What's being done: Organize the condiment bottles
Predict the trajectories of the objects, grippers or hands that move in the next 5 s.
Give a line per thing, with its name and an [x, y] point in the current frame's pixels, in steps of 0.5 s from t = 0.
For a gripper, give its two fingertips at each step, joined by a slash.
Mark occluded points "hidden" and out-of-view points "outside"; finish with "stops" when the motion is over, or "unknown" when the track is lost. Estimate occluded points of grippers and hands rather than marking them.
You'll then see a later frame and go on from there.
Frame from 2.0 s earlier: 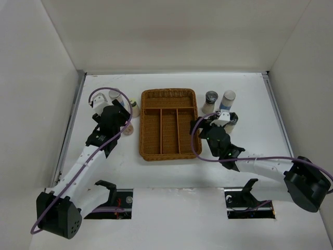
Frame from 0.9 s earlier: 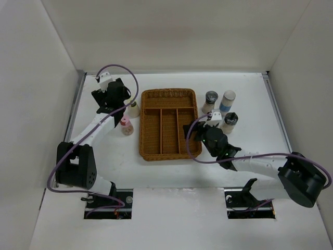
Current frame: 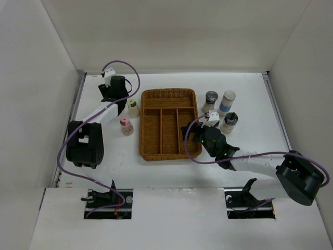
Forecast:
blue-label bottle with silver lid: hidden hidden [145, 88] [153, 96] stops
yellow-capped bottle: [134, 108] [134, 108] [134, 108] hidden [134, 108] [134, 108] hidden hidden hidden [152, 114] hidden
robot's left gripper: [109, 96]/[119, 92] [107, 80]/[119, 74] [138, 80]/[150, 78] [144, 89]/[156, 88] [145, 90]/[160, 88] [131, 86]/[143, 83] [126, 101]/[137, 97] [127, 105]/[135, 103] [126, 97]/[135, 94] [142, 104]/[151, 103] [148, 112]/[156, 111]

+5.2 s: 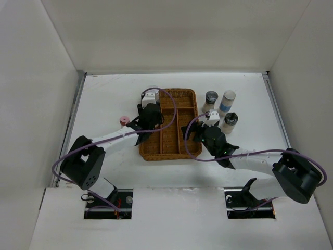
pink-capped bottle: [126, 126] hidden hidden hidden hidden hidden hidden [151, 135] stops
robot's left gripper: [148, 114]/[157, 113] [142, 112]/[158, 111] [120, 116]/[133, 112] [119, 122]/[130, 118] [119, 120]/[129, 117] [139, 123]/[149, 123] [146, 128]/[155, 129] [137, 123]/[150, 123] [133, 120]/[136, 119] [131, 124]/[137, 122] [133, 125]/[139, 123]
robot's right gripper: [182, 127]/[197, 126] [182, 127]/[197, 126] [182, 127]/[197, 126] [182, 127]/[197, 126] [182, 127]/[197, 126] [182, 127]/[197, 126] [185, 126]/[194, 126] [184, 128]/[184, 128] [194, 107]/[199, 106] [228, 85]/[241, 90] [222, 95]/[236, 98]

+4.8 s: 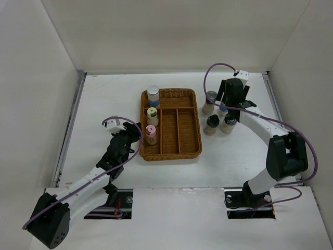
blue-label bottle with silver lid: [227, 103] [227, 103] [230, 91] [194, 80] [170, 95] [168, 97] stops
grey-topped grinder bottle: [210, 103] [210, 103] [210, 103] [210, 103] [210, 103] [210, 103] [210, 103] [210, 103] [210, 103] [209, 97] [190, 88]
robot's right gripper: [223, 94]/[237, 98] [224, 96]/[235, 99] [228, 83]/[240, 86] [188, 70]/[200, 71] [165, 90]/[176, 88] [164, 95]/[176, 93] [175, 83]/[190, 82] [206, 88]/[222, 90] [205, 96]/[219, 98] [206, 93]/[219, 94] [184, 76]/[197, 75]

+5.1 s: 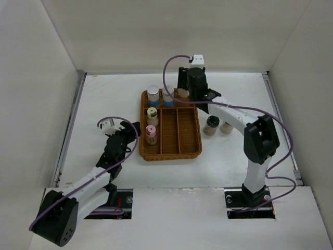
grey-topped grinder bottle: [184, 86] [183, 97] [183, 97] [183, 97] [183, 97] [183, 97] [183, 97] hidden [183, 97] stops
black-capped brown spice jar: [211, 125] [211, 125] [211, 125] [211, 125] [211, 125] [211, 125] [181, 108] [170, 115] stops
robot's right gripper: [181, 78]/[194, 77] [178, 91]/[192, 91] [187, 89]/[202, 90] [210, 114]/[226, 116] [206, 124]/[221, 125] [207, 119]/[220, 120] [179, 102]/[192, 101] [165, 112]/[177, 110] [163, 112]/[177, 109] [208, 106]/[222, 109] [225, 117]/[241, 123]

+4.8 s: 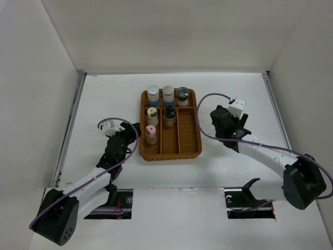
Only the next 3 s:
black-capped pale spice jar: hidden [229, 123] hidden [185, 119] [175, 130] [170, 135] [170, 135]
robot's left gripper: [128, 128]/[138, 123] [128, 128]/[138, 123] [128, 128]/[138, 123] [127, 129]/[137, 123] [120, 128]/[131, 121] [118, 133]/[133, 123] [117, 127]/[132, 118]
robot's right gripper: [221, 116]/[238, 122] [227, 112]/[242, 119] [225, 115]/[237, 120] [192, 108]/[206, 108] [163, 130]/[176, 125] [161, 131]/[177, 126] [200, 110]/[217, 113]

